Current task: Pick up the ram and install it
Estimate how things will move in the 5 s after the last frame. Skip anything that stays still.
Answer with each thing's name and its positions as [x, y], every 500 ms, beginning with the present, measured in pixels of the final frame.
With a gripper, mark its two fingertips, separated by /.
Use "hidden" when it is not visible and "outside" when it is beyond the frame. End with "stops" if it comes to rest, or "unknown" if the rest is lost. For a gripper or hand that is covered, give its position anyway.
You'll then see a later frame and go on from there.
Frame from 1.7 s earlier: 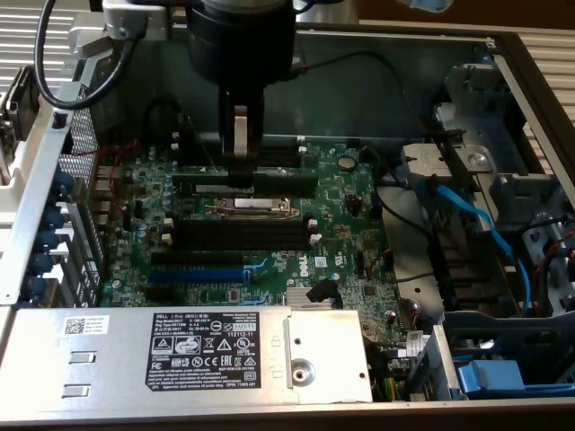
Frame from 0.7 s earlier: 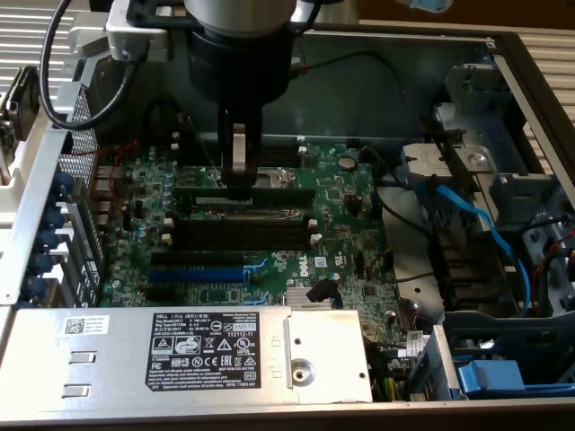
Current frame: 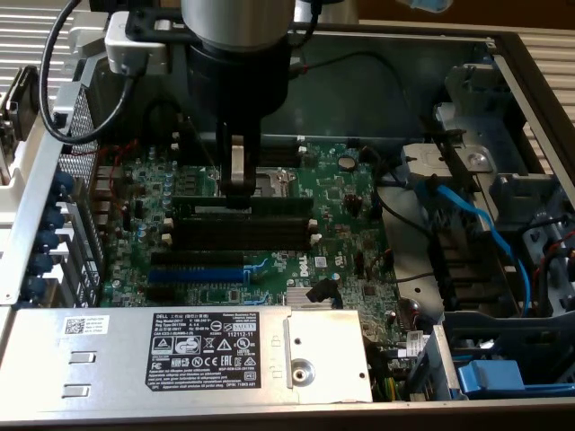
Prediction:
green RAM stick: [243, 207] [244, 209] [244, 212] [243, 215] [243, 217] [242, 219] stops
gripper: [237, 202]/[237, 203] [238, 206]/[237, 208] [239, 207]/[239, 209] [239, 211]/[239, 213] [238, 213]/[238, 214] [236, 215]/[236, 217] [239, 216]/[239, 218] stops

